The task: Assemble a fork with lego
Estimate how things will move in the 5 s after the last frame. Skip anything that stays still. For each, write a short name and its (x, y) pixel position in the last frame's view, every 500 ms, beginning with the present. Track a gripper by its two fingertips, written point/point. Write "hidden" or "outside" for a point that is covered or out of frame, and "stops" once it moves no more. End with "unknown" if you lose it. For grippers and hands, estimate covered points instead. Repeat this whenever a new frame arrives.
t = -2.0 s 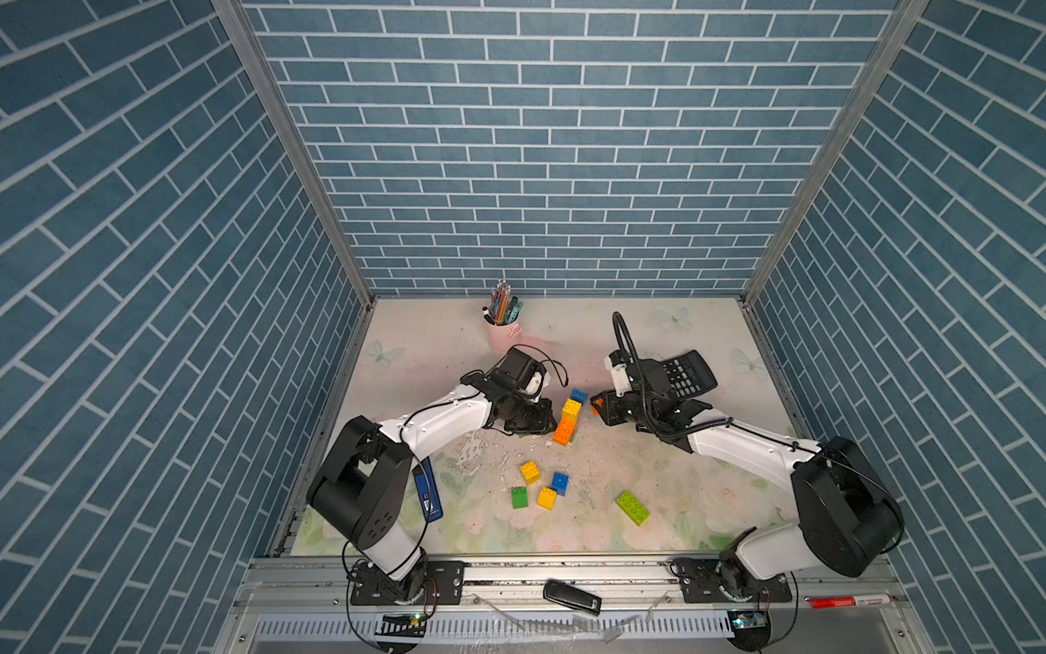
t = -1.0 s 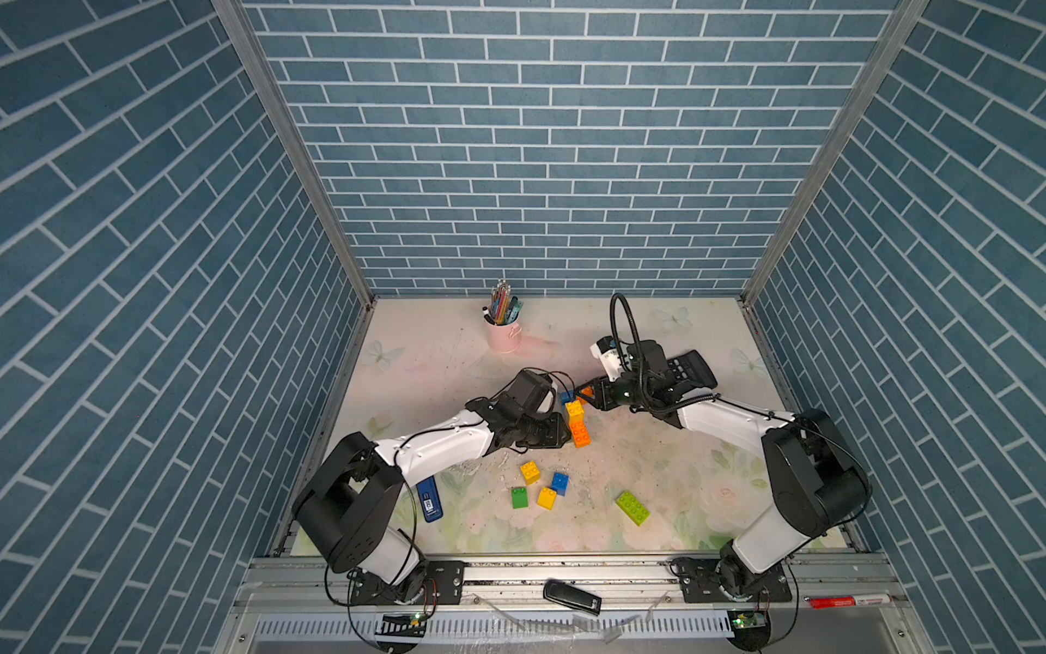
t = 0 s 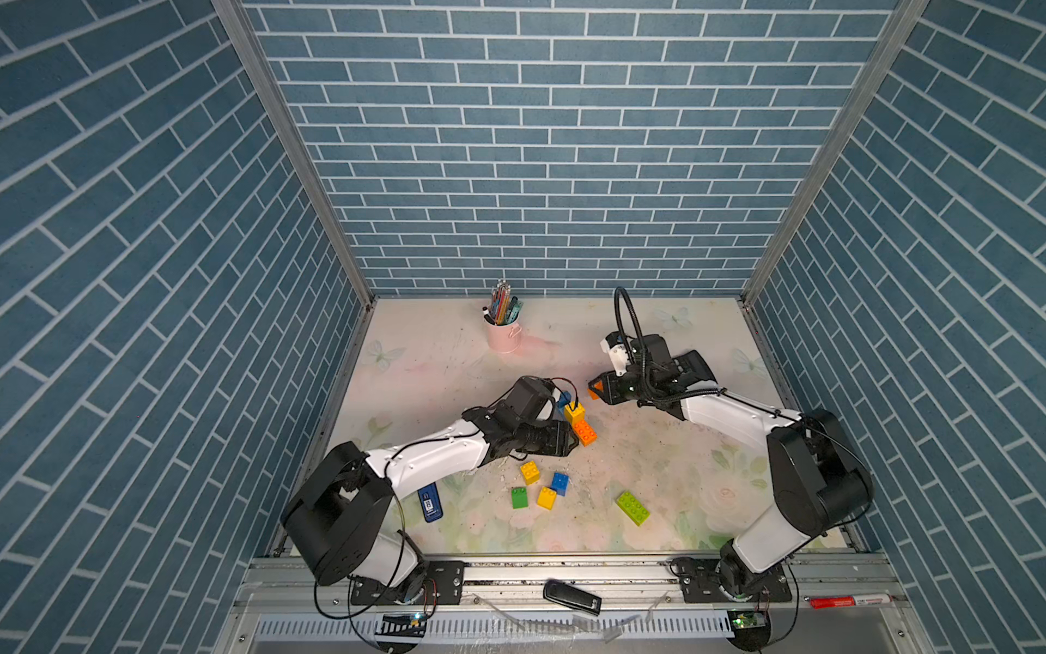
small orange brick: (597, 391) (624, 389) (628, 391) (632, 391) (635, 391) (633, 394) (628, 399) (623, 404) stops
robot's left gripper: (555, 441)/(578, 442) (562, 423)/(574, 426) (571, 445)/(580, 450) (581, 442)/(589, 447) (586, 439)/(595, 445) (590, 409)/(602, 414) (565, 392)/(575, 393) (568, 401)/(576, 402) stops
robot's right gripper: (591, 385)/(600, 382) (619, 386)/(631, 383) (623, 389)/(634, 386) (632, 388)/(644, 386) (632, 388)/(645, 386) (627, 387)/(639, 384) (613, 391)/(623, 386) (613, 402)/(622, 397) (611, 404)/(621, 398) (614, 391)/(625, 385) (607, 397)/(617, 390)

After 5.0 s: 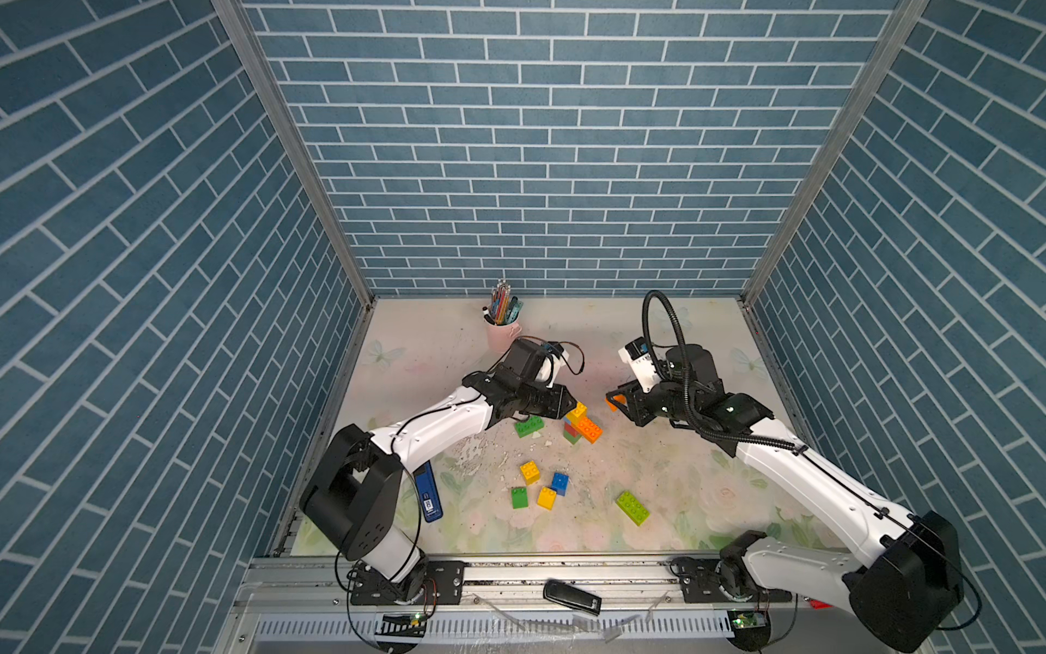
small orange brick: (618, 402) (613, 422) (603, 422) (595, 423) stops
robot's right gripper: (607, 397)/(617, 390) (604, 419)/(613, 410) (592, 421)/(601, 412) (587, 422)/(596, 414) stops

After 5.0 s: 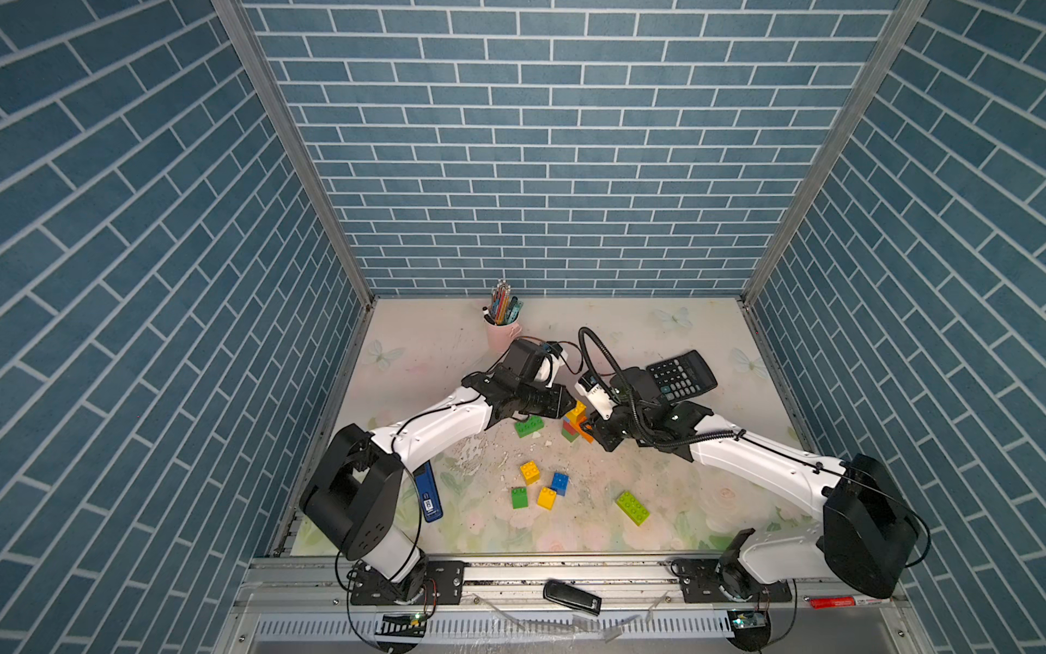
robot's right gripper: (582, 427)/(591, 418) (579, 430)/(601, 412) (593, 406)/(612, 408) (594, 412)/(606, 423) (590, 414)/(597, 425) (587, 415)/(594, 427) (582, 416)/(588, 428) (582, 418)/(586, 428) (581, 417)/(587, 431) (592, 398)/(613, 397) (583, 422)/(602, 409)

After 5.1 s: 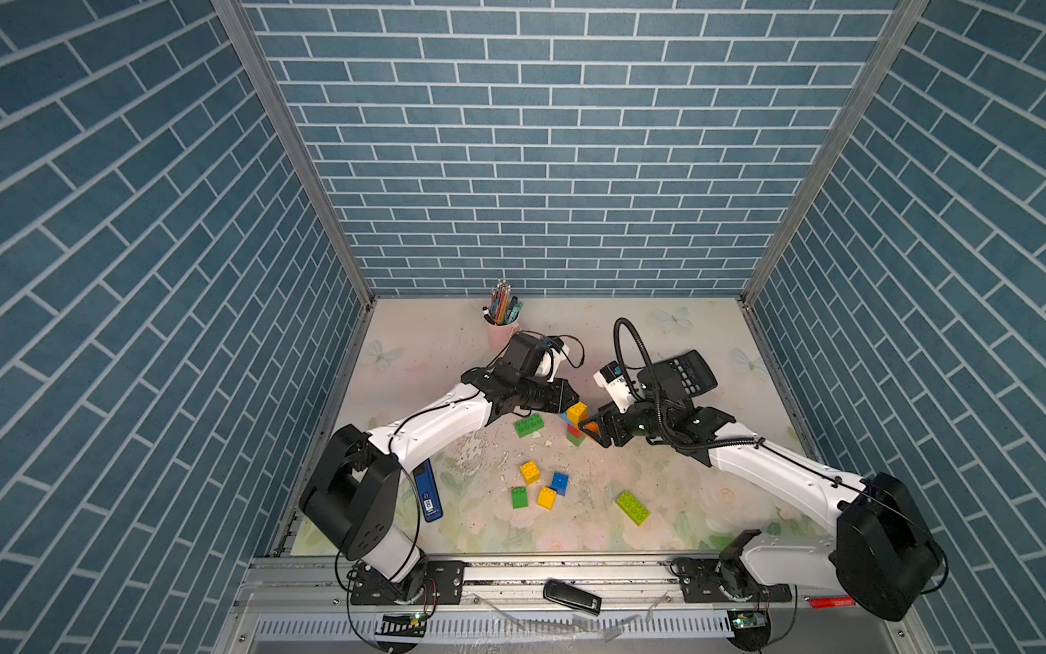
multicolour lego assembly: (580, 422) (580, 422) (580, 422) (584, 410) (588, 399) (594, 385) stops
small orange brick: (593, 427) hidden hidden hidden (610, 401) (613, 387) (616, 382) stops
robot's left gripper: (572, 398)/(578, 399) (562, 394)/(568, 395) (541, 415)/(548, 415) (545, 420)/(551, 421) (542, 427)/(569, 430) (549, 421)/(576, 426) (558, 405)/(587, 411) (559, 406)/(588, 412) (564, 406)/(589, 411) (585, 412)/(607, 417) (565, 400)/(592, 408)
robot's right gripper: (580, 426)/(599, 412) (575, 423)/(593, 407) (573, 419)/(583, 408) (575, 418)/(583, 409) (588, 405)/(597, 399) (601, 366)/(605, 367) (602, 368)/(605, 373) (596, 363)/(602, 369) (609, 353)/(633, 360) (644, 359)/(676, 367) (632, 389)/(669, 392)

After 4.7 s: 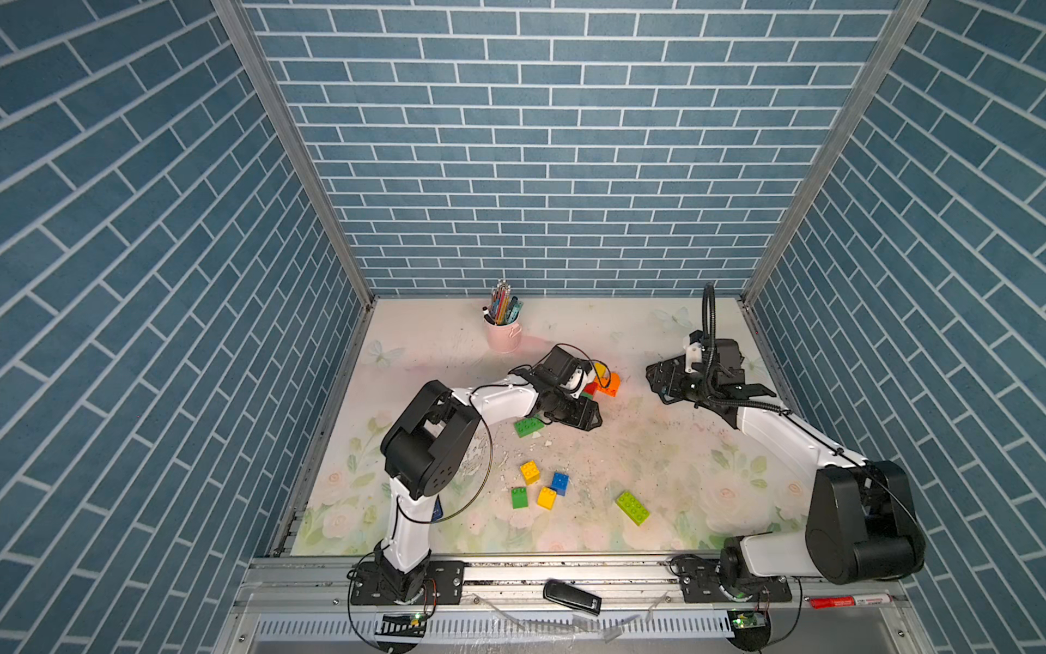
robot's left gripper: (579, 417)/(601, 423) (569, 394)/(594, 401) (591, 411)/(612, 418) (538, 398)/(574, 404) (470, 411)/(507, 401) (470, 419)/(501, 404) (471, 421)/(501, 405) (470, 423)/(500, 409) (470, 446)/(503, 434) (473, 474)/(503, 463) (471, 478)/(501, 466)
robot's right gripper: (647, 374)/(681, 382) (640, 389)/(678, 394) (646, 389)/(686, 394) (608, 404)/(643, 405) (545, 398)/(572, 394) (525, 392)/(548, 387) (526, 397)/(541, 392) (527, 395)/(539, 391) (545, 409)/(557, 404) (523, 461)/(536, 454) (522, 469)/(535, 463)

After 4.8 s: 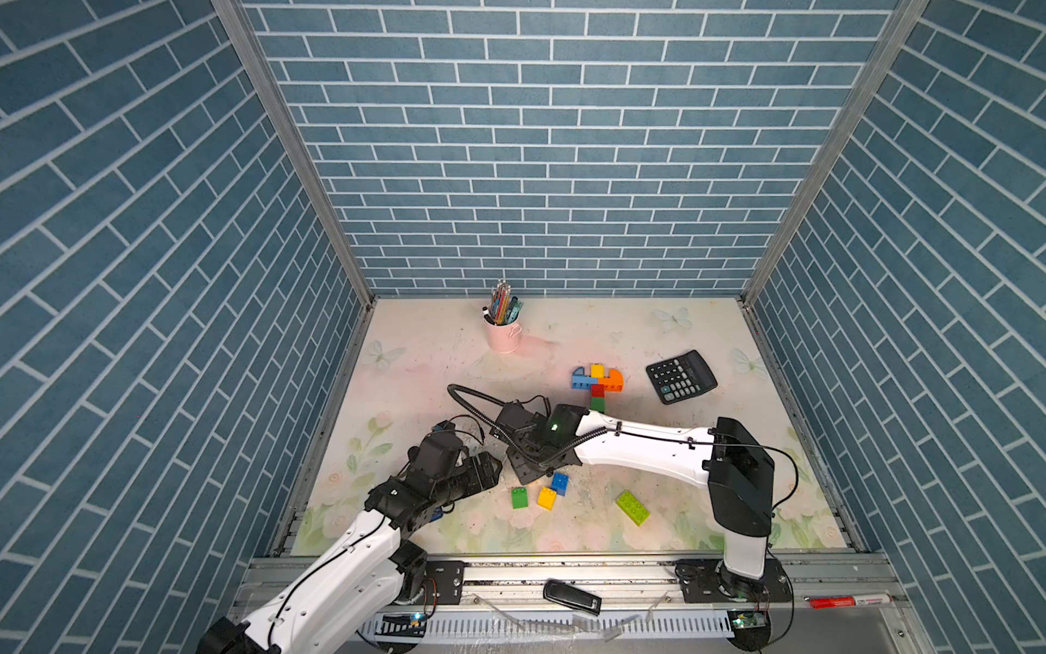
robot's left gripper: (471, 478)/(501, 466) (471, 478)/(502, 466) (471, 476)/(501, 464) (468, 467)/(499, 456) (493, 444)/(526, 439) (498, 437)/(531, 433) (462, 432)/(490, 418) (454, 434)/(479, 416) stops
robot's right gripper: (522, 468)/(535, 461) (523, 469)/(536, 463) (523, 471)/(536, 465) (525, 467)/(538, 462) (574, 433)/(587, 431) (565, 420)/(595, 418) (518, 420)/(536, 410) (506, 416)/(530, 396) (511, 429)/(532, 412) (522, 442)/(536, 428) (528, 447)/(540, 432)

